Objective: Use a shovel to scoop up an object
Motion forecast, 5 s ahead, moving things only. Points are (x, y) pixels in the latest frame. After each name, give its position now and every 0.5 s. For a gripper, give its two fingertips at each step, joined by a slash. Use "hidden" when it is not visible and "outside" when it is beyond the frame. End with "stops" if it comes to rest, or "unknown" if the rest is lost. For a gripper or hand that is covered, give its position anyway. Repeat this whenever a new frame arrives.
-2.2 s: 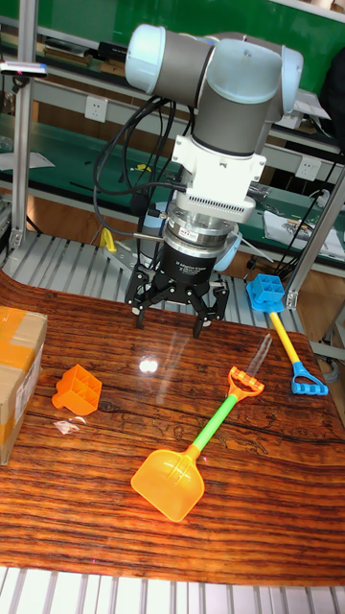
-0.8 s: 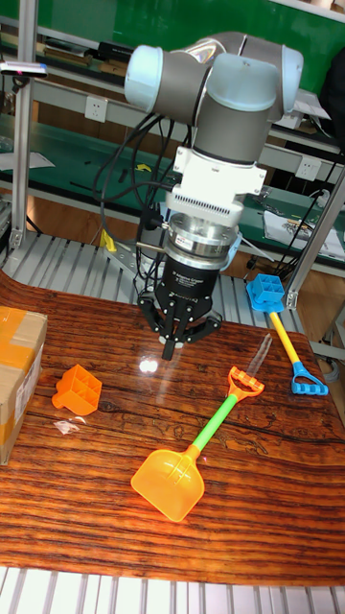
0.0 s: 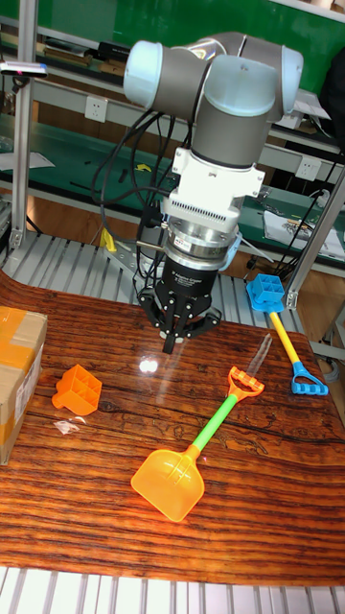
black two-finger gripper: (165, 352)/(169, 353) (163, 352)/(167, 352) (160, 351)/(165, 351) (161, 352)/(165, 353) (173, 364)/(177, 364) (185, 375)/(190, 375) (196, 387)/(207, 387) (207, 398)/(228, 399) (204, 399)/(229, 399) (202, 396)/(226, 396) (200, 392)/(224, 392)

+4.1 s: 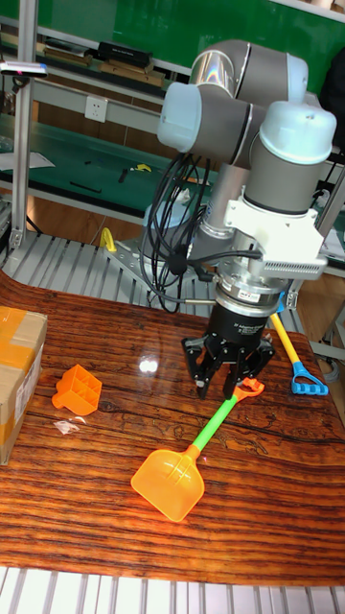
black two-finger gripper: (203, 398)/(227, 399) (201, 395)/(226, 395) (200, 392)/(224, 391) (202, 394)/(225, 393) (210, 406)/(232, 404) (218, 418)/(238, 414) (220, 429)/(240, 424) (221, 440)/(241, 432) (222, 448)/(242, 439) (223, 455)/(243, 445) (225, 458)/(245, 447)

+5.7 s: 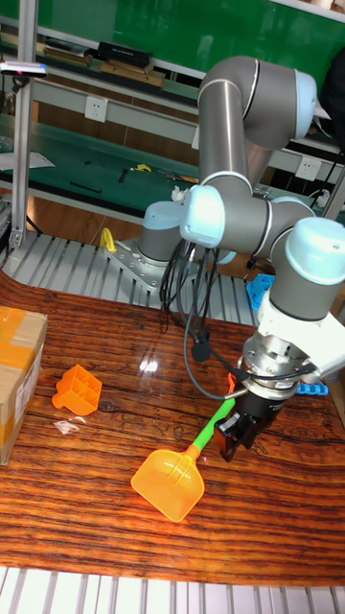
orange toy shovel with green shaft: (197, 446) (197, 446) (197, 446) (188, 441) (179, 437) (172, 433) stops
black two-finger gripper: (229, 461)/(247, 448) (221, 463)/(240, 450) (214, 466)/(233, 452) (199, 463)/(219, 448) (183, 460)/(204, 445) (174, 458)/(195, 442) (172, 455)/(195, 440) (172, 453)/(195, 439) (173, 452)/(196, 438) (174, 451)/(197, 438) (173, 447)/(196, 434)

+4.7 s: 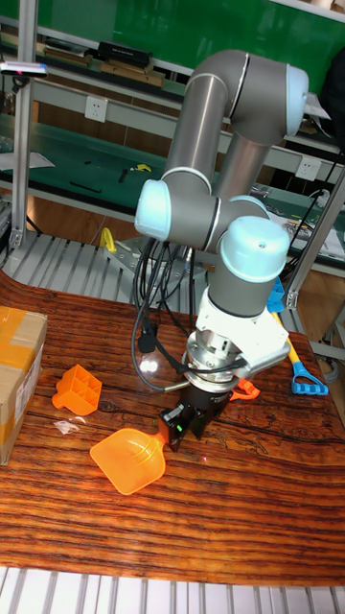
orange toy shovel with green shaft: (170, 432) (170, 432) (170, 432) (170, 432) (170, 432) (170, 432) (170, 432) (170, 432) (171, 432) (180, 441) (181, 444)
black two-finger gripper: (175, 451)/(198, 438) (171, 445)/(195, 432) (168, 439)/(191, 426) (164, 434)/(187, 421) (160, 430)/(183, 417) (156, 426)/(179, 414) (154, 422)/(178, 411) (155, 420)/(179, 408) (161, 425)/(185, 414) (169, 436)/(193, 425) (170, 432)/(194, 420)

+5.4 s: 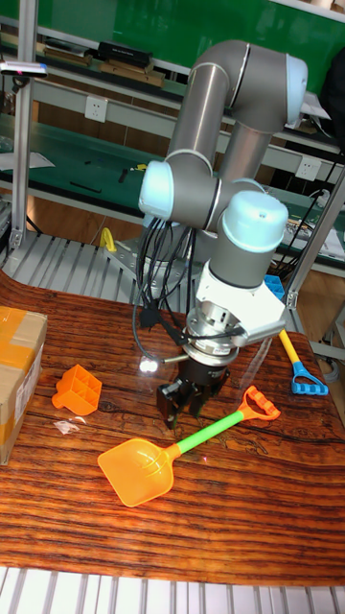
orange toy shovel with green shaft: (183, 446) (183, 446) (183, 446) (183, 446) (183, 446) (183, 446) (183, 446) (183, 446) (183, 446) (181, 445) (175, 436)
black two-finger gripper: (171, 428)/(194, 416) (171, 428)/(193, 417) (173, 429)/(193, 419) (179, 438)/(199, 428) (186, 447)/(205, 437) (191, 455)/(211, 445) (196, 463)/(216, 452) (201, 470)/(221, 459) (191, 470)/(211, 458) (179, 465)/(199, 453) (174, 451)/(195, 439)

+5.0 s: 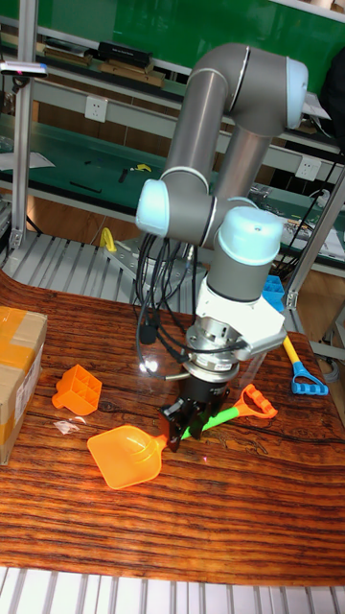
black two-finger gripper: (174, 451)/(195, 439) (183, 448)/(199, 433) (192, 446)/(203, 428) (194, 443)/(202, 425) (194, 441)/(200, 422) (195, 439)/(198, 420) (201, 441)/(201, 420) (209, 443)/(205, 422) (214, 443)/(207, 422) (214, 440)/(205, 419) (213, 437)/(202, 417)

